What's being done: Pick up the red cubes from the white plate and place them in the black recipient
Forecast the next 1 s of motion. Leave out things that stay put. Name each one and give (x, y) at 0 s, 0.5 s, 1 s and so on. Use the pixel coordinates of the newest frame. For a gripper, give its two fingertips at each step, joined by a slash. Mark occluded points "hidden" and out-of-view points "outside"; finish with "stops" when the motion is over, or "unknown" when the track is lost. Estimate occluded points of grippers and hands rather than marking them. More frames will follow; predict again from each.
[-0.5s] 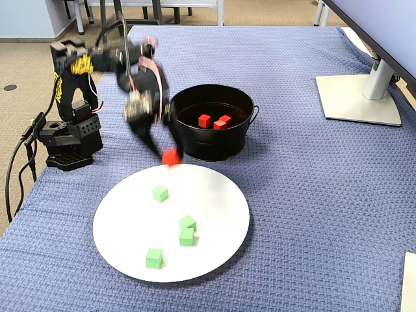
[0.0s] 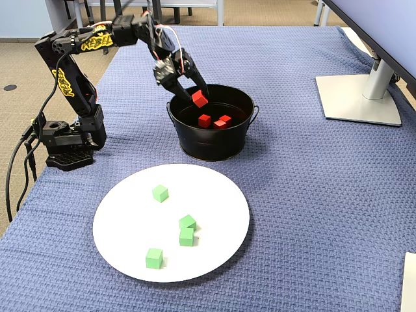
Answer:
red cube: (200, 99) (212, 133) (212, 133)
gripper: (200, 103)/(202, 102) (188, 97)/(197, 89) (147, 143)/(148, 142)

